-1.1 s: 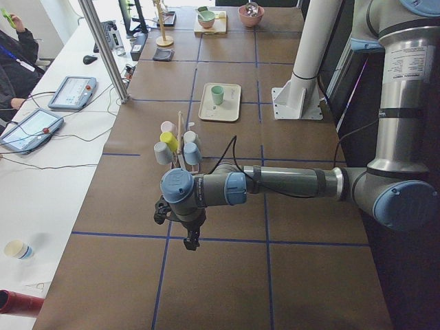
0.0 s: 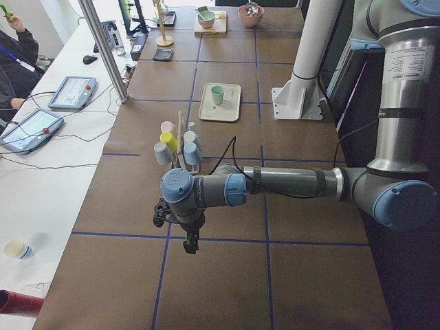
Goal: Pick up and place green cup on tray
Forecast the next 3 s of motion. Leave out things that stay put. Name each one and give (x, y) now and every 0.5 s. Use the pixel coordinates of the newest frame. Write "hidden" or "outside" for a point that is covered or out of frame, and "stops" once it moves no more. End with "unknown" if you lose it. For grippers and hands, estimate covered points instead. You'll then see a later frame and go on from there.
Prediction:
green-handled reacher tool: (6, 12) (8, 13) (10, 13) (7, 14) (3, 15) (13, 22) (29, 32)

